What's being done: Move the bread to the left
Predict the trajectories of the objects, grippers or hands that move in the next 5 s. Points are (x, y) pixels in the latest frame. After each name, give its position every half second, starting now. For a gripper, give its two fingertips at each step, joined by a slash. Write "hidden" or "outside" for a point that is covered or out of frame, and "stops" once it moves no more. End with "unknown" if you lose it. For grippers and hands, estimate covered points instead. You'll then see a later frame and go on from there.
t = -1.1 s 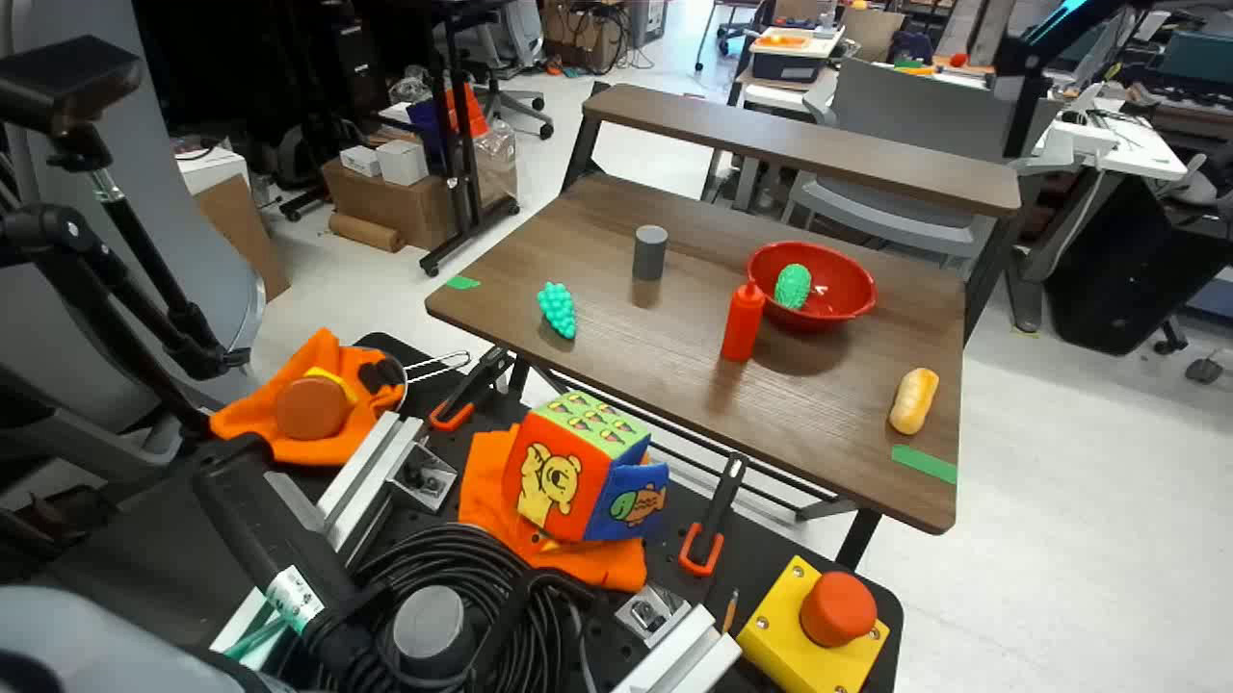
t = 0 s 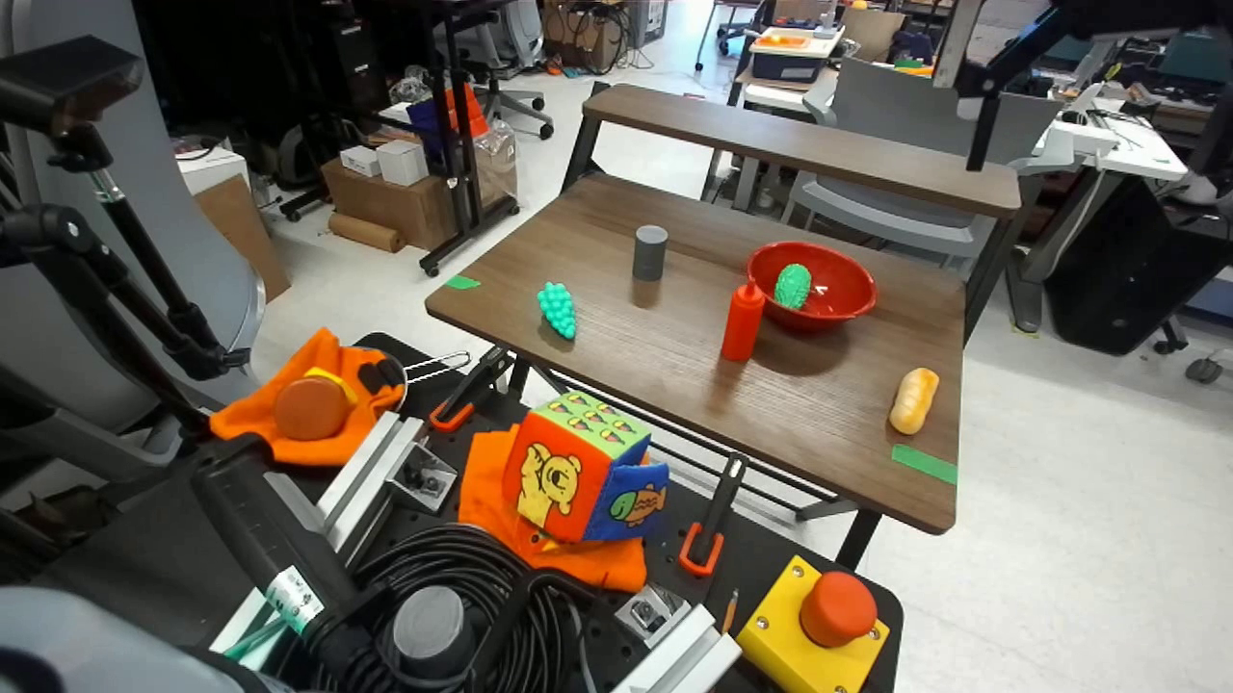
toy bread roll: (913, 400) (913, 400) (913, 400) (913, 400) (913, 400) (907, 396) (917, 339) (938, 257) (940, 184) (813, 195) (668, 263)
gripper: (1200, 170)/(987, 169) (1088, 260)/(946, 245) (1038, 330)/(929, 307) (997, 390)/(901, 363) (973, 413)/(883, 385) (929, 412)/(883, 398) (930, 403)/(894, 393) (992, 291)/(952, 286) (965, 182)/(923, 186) (824, 195)/(786, 202) (683, 269)/(645, 275)

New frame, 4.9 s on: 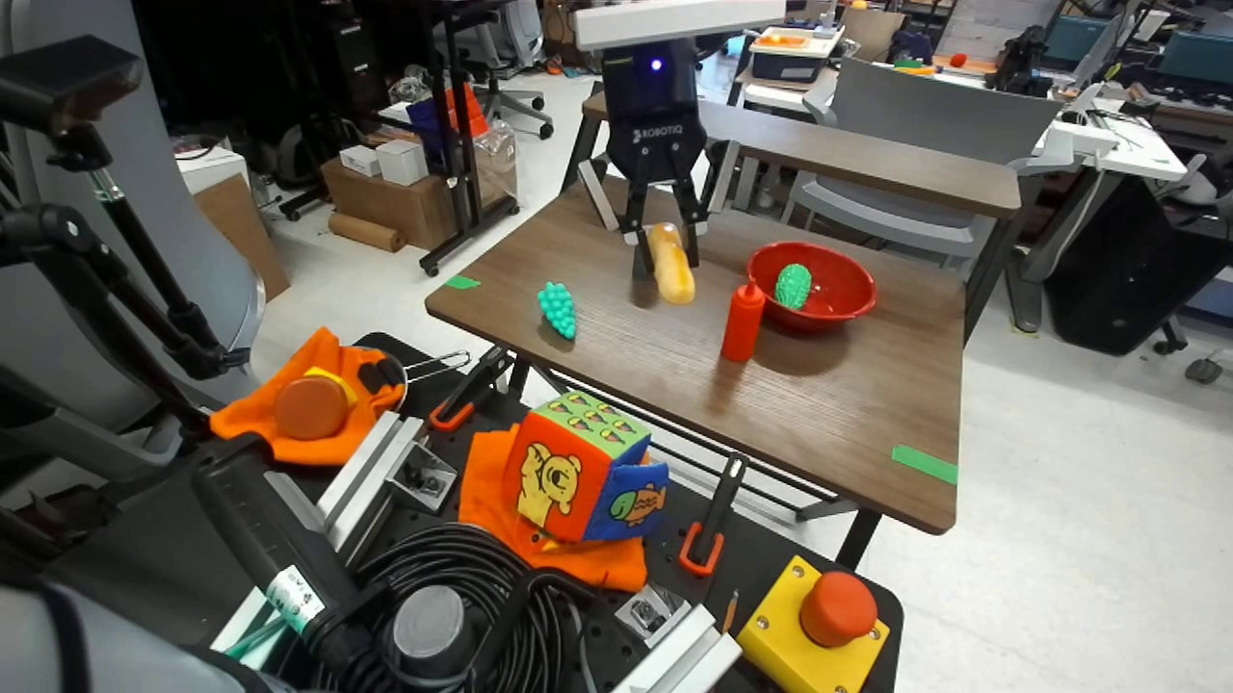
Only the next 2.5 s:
toy bread roll: (670, 264) (656, 263) (688, 288) (690, 314) (661, 346) (661, 359)
gripper: (692, 265)/(653, 272) (676, 263)/(641, 270) (707, 293)/(677, 300) (706, 312)/(678, 322) (676, 345)/(649, 355) (685, 341)/(634, 356)

